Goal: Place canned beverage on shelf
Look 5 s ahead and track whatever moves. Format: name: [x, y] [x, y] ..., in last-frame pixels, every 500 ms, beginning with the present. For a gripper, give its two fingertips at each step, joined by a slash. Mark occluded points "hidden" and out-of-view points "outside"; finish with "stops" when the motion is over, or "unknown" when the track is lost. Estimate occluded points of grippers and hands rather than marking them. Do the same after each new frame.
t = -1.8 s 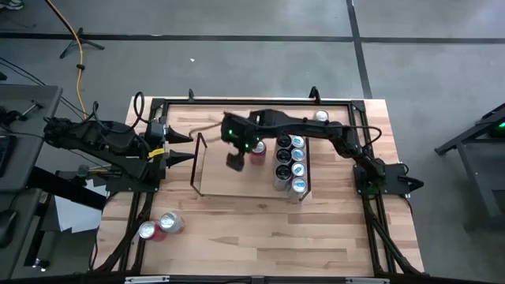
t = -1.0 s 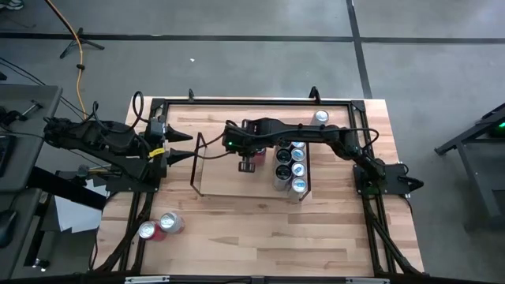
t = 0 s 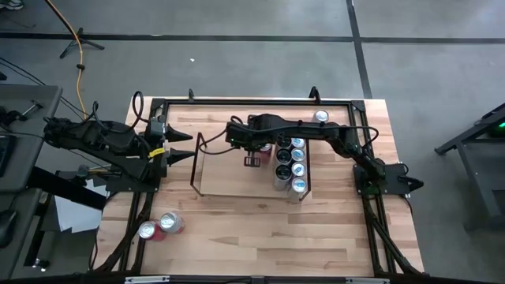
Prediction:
robot's left gripper: [193, 138]/[195, 151] [193, 138]/[195, 151] [194, 141]/[195, 153] [196, 138]/[196, 151] [208, 137]/[207, 151] [208, 137]/[208, 150] [185, 167]/[188, 179] [167, 205]/[171, 217] [145, 209]/[154, 227] [136, 214]/[149, 232] [141, 219]/[152, 239]
robot's right gripper: [250, 144]/[250, 144] [251, 145]/[251, 145] [245, 131]/[245, 131] [265, 137]/[265, 137] [278, 158]/[278, 158] [277, 158]/[277, 158] [278, 160]/[278, 160] stops

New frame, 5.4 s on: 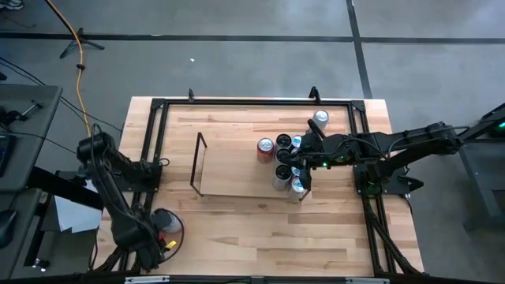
red soda can: [152, 231] [154, 231] [157, 232] [201, 183] [229, 168] [236, 168] [236, 171] stops
robot's left gripper: [144, 220]/[155, 240] [145, 223]/[153, 237] [143, 225]/[146, 237] [188, 177]/[192, 188] [220, 152]/[222, 166] [233, 156]/[231, 169] [241, 165]/[238, 178] [238, 164]/[233, 177] [239, 164]/[233, 178] [238, 159]/[233, 178] [237, 156]/[232, 177]
robot's right gripper: [280, 160]/[280, 160] [280, 160]/[280, 160] [280, 160]/[281, 160] [278, 155]/[278, 155] [277, 142]/[277, 142] stops

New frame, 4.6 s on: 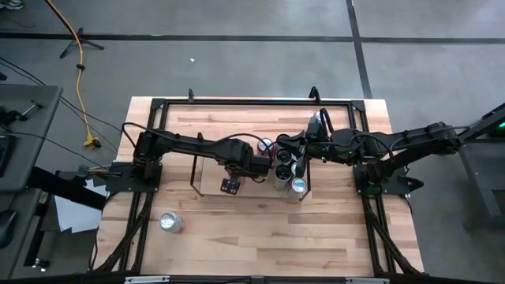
red soda can: [237, 173] [237, 173] [237, 173] [237, 173] [237, 173] [243, 172] [250, 171] [255, 170] stops
robot's left gripper: [238, 160]/[232, 180] [236, 156]/[232, 178] [219, 156]/[218, 178] [218, 163]/[215, 183] [220, 175]/[219, 176] [230, 173]/[230, 173] [243, 171]/[243, 171] [240, 172]/[240, 172] [243, 170]/[242, 175] [242, 160]/[243, 178] [241, 151]/[245, 170]

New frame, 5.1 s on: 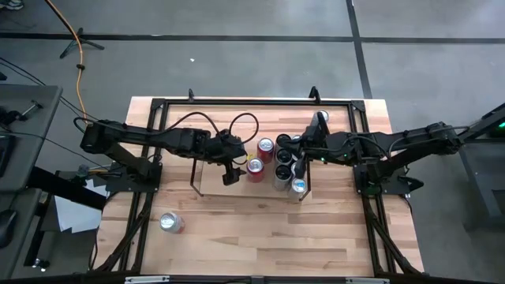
red soda can: [256, 170] [256, 170] [256, 170] [256, 170] [256, 168] [256, 167] [256, 169] [251, 185] stops
robot's left gripper: [241, 151]/[245, 170] [241, 151]/[245, 170] [240, 151]/[245, 170] [245, 159]/[252, 176] [250, 153]/[257, 170] [252, 156]/[261, 172] [255, 160]/[260, 170] [256, 183]/[252, 196] [257, 177]/[252, 189] stops

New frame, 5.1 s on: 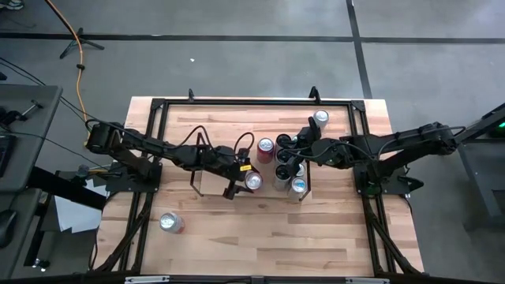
robot's left gripper: [259, 174]/[254, 189] [260, 170]/[253, 189] [257, 160]/[252, 182] [248, 155]/[246, 175] [244, 159]/[250, 178] [245, 170]/[258, 186] [247, 170]/[260, 185] [252, 177]/[259, 187] [249, 176]/[250, 187] [257, 169]/[256, 180] [260, 169]/[259, 181]

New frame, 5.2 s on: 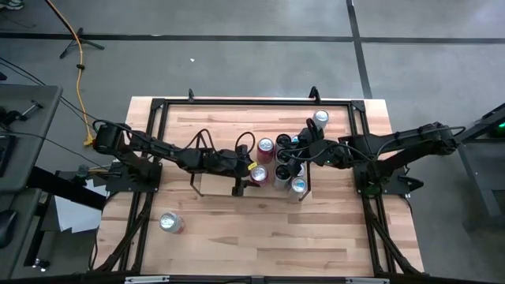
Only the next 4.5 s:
robot's left gripper: [260, 168]/[259, 181] [261, 166]/[259, 181] [264, 161]/[261, 180] [247, 147]/[247, 169] [221, 133]/[217, 151] [224, 129]/[221, 147] stops
robot's right gripper: [284, 145]/[284, 145] [284, 145]/[284, 145] [284, 145]/[284, 145] [284, 145]/[284, 145] [268, 141]/[268, 141] [252, 151]/[252, 151] [253, 173]/[253, 173] [257, 180]/[257, 180] [258, 179]/[258, 179] [260, 176]/[260, 176]

